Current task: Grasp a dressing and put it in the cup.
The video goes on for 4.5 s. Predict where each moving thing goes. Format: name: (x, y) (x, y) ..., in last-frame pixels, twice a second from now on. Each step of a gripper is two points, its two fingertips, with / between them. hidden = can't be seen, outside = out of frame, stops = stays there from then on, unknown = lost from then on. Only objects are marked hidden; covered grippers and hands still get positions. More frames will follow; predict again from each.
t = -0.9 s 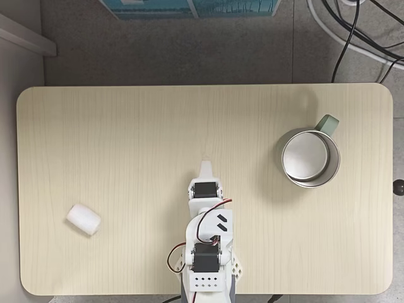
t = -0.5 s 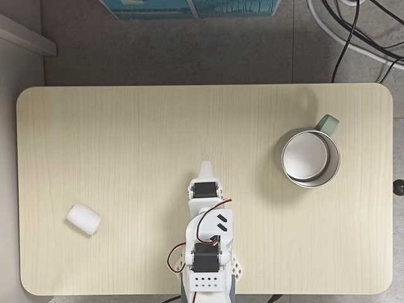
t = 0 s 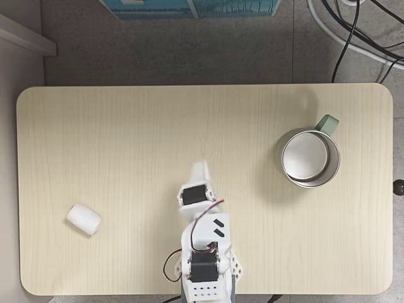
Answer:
white gauze roll: (83, 220) (83, 220) hidden hidden hidden hidden hidden (243, 154) (305, 155) (312, 148)
white robot gripper: (198, 163)/(204, 162) (149, 168)/(146, 179) (118, 204)/(98, 221) (109, 201)/(85, 227) (99, 207)/(83, 228) (127, 194)/(117, 210) (181, 167)/(176, 180) (253, 148)/(250, 157) (318, 152)/(312, 160) (329, 144)/(316, 163)

